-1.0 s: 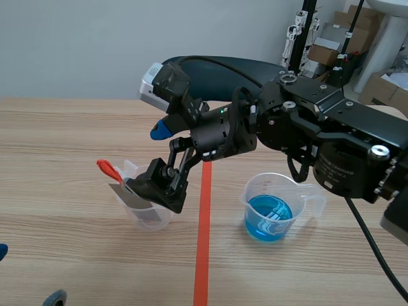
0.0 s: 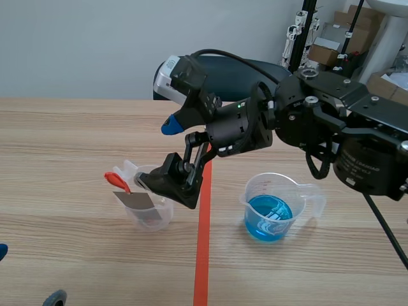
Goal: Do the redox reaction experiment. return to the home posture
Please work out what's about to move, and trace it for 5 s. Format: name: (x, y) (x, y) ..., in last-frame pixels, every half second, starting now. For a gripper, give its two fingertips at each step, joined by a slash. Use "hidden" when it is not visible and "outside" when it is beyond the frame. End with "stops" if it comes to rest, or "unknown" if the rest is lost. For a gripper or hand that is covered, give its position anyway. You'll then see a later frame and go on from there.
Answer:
small cleaver with red handle: (135, 201) (126, 199) stops
robot's left gripper: (2, 254)/(53, 295) outside outside outside outside/(26, 184) (1, 132)/(41, 204) (5, 134)/(41, 204) (5, 124)/(42, 194) stops
robot's right gripper: (141, 177)/(166, 132) (170, 162)/(186, 103) (233, 87)/(269, 36) (271, 108)/(321, 42) (320, 62)/outside (308, 87)/(390, 13) (334, 144)/outside (325, 155)/(407, 78) (322, 160)/(401, 81) stops

